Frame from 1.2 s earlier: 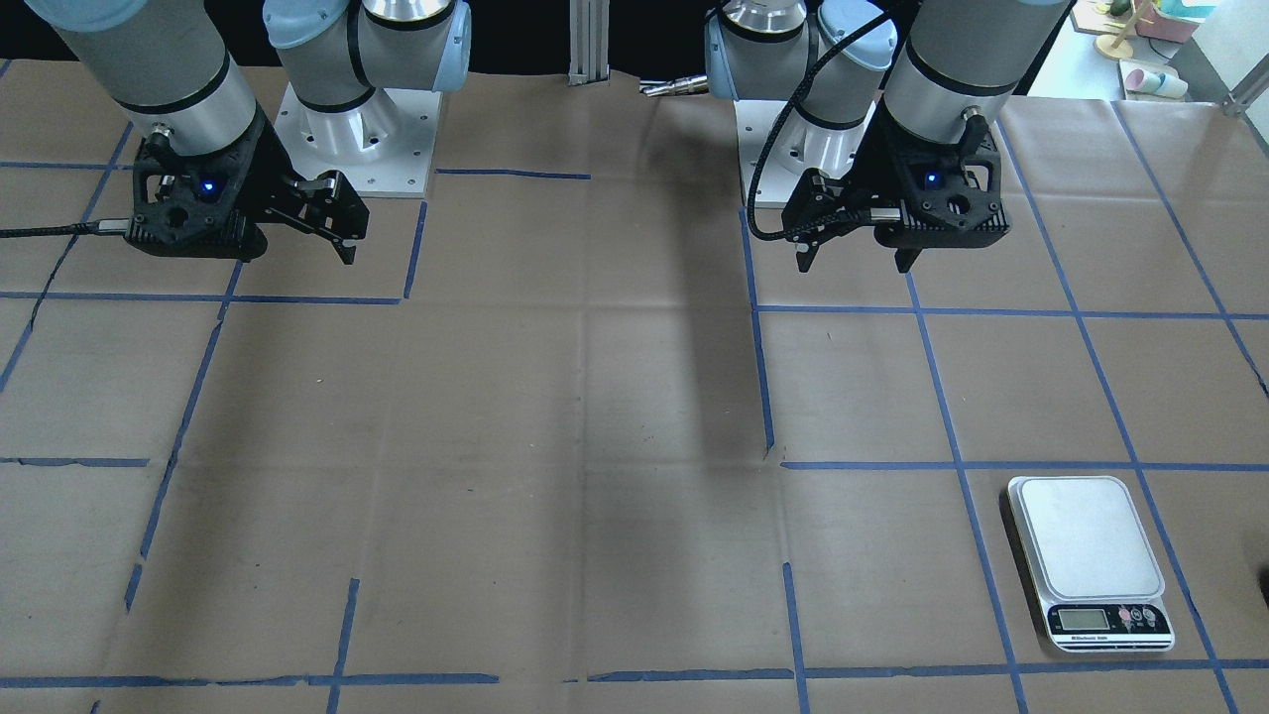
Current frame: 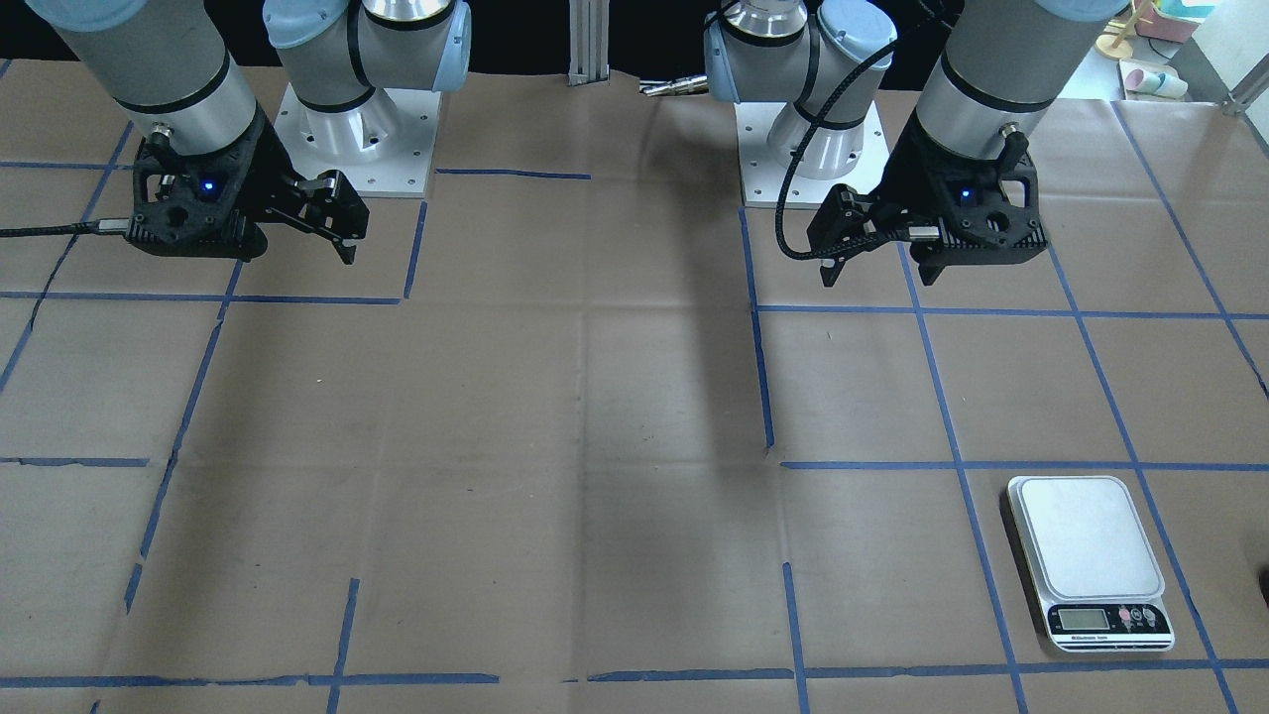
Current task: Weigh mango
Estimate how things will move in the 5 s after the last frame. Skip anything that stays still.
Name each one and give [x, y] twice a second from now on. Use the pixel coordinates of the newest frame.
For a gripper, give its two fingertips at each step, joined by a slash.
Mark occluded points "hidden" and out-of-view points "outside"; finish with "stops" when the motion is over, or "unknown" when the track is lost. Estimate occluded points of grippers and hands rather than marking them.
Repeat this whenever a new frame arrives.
robot's left gripper: [916, 279]/[828, 279] [948, 289]/[860, 290] [1030, 315]/[944, 315] [1162, 357]/[1079, 352] [1265, 421]/[1182, 415] outside/[1263, 467] outside outside outside/[1267, 606] outside outside

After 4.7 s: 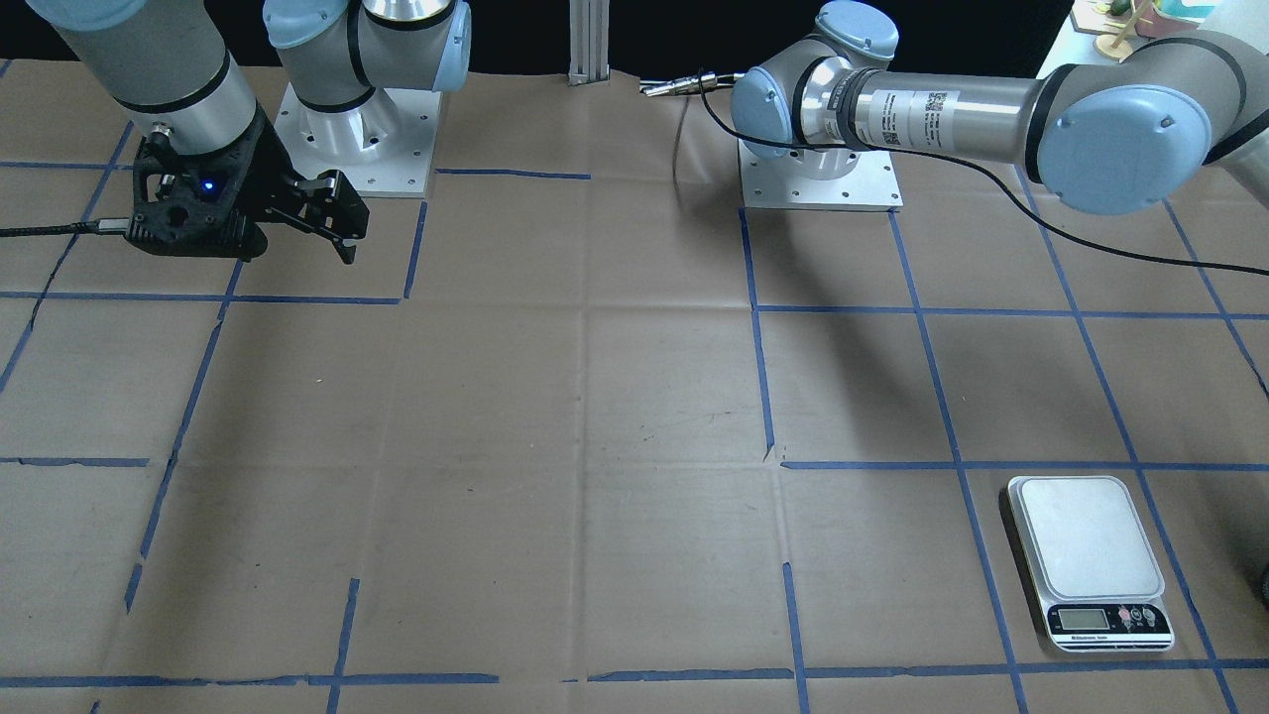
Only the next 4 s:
red-yellow mango: hidden hidden [1162, 496] [1138, 516] [1120, 532] stops
robot's left gripper: outside outside/[1244, 524] [1161, 507]/[1114, 508] [1125, 537]/[1079, 538] [1157, 551]/[1089, 554] [1210, 493]/[1132, 498] [1120, 363]/[1036, 373] [913, 292]/[824, 301] [856, 261]/[772, 265]

